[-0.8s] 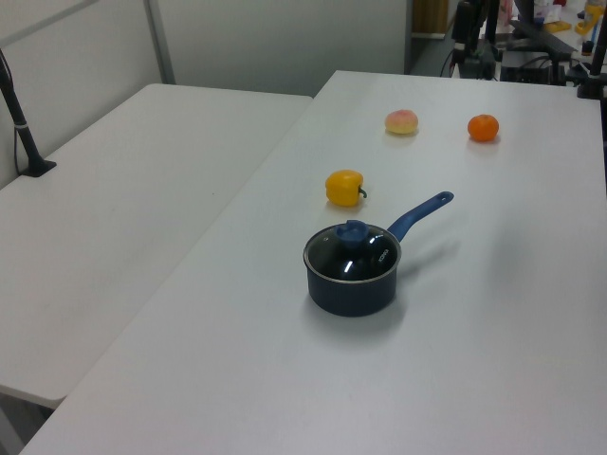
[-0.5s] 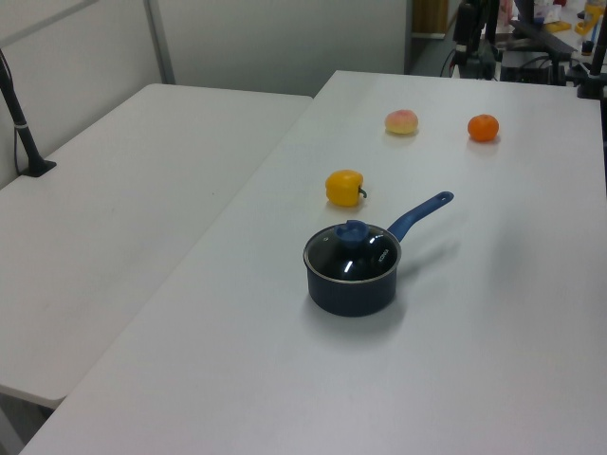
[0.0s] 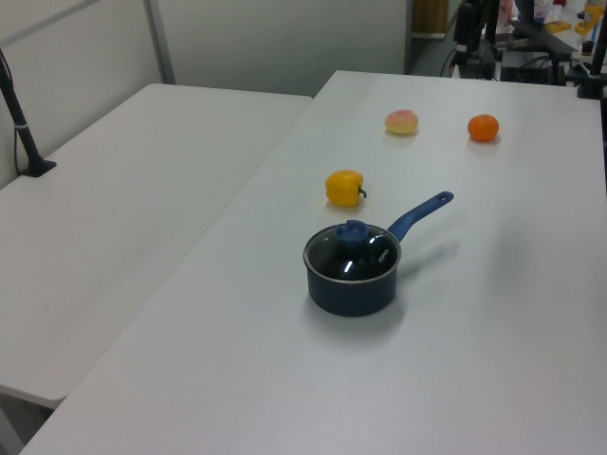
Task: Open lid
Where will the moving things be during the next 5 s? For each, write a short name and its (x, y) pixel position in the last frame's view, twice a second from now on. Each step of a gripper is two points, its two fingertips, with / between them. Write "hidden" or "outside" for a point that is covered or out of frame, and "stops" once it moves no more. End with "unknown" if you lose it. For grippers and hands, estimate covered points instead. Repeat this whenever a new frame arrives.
glass lid with blue knob: (352, 251) (352, 251) (352, 251) (352, 251) (352, 251) (352, 251) (352, 251) (351, 253) (350, 254) (353, 243) (365, 218)
gripper: (475, 54)/(463, 69) (479, 63)/(468, 79) (468, 95)/(453, 114) (425, 146)/(398, 162) (371, 202)/(342, 216) (355, 217)/(331, 241) (354, 224)/(332, 247) (351, 227)/(333, 249) (349, 231)/(335, 250) (349, 219)/(334, 237) (362, 196)/(347, 214)

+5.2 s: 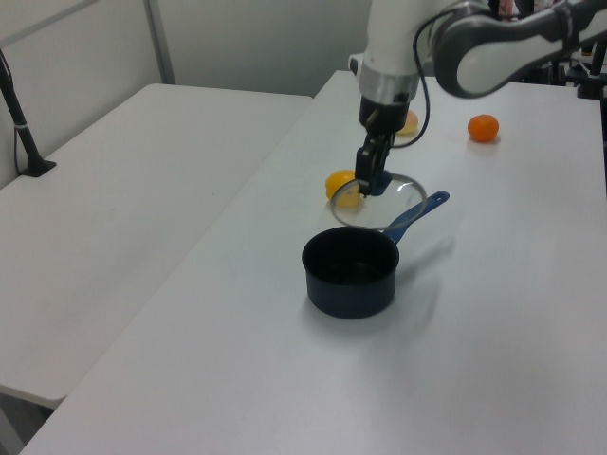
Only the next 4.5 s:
glass lid with blue knob: (378, 201) (437, 157) (489, 143) (518, 158) (506, 192) (500, 204) (496, 208) stops
gripper: (377, 177)/(364, 195) (429, 136)/(426, 153) (478, 126)/(481, 141) (508, 144)/(513, 157) (495, 179)/(499, 195) (496, 186)/(498, 202) (499, 177)/(502, 199) (524, 83)/(527, 100) (525, 48)/(526, 62) (476, 63)/(472, 78)

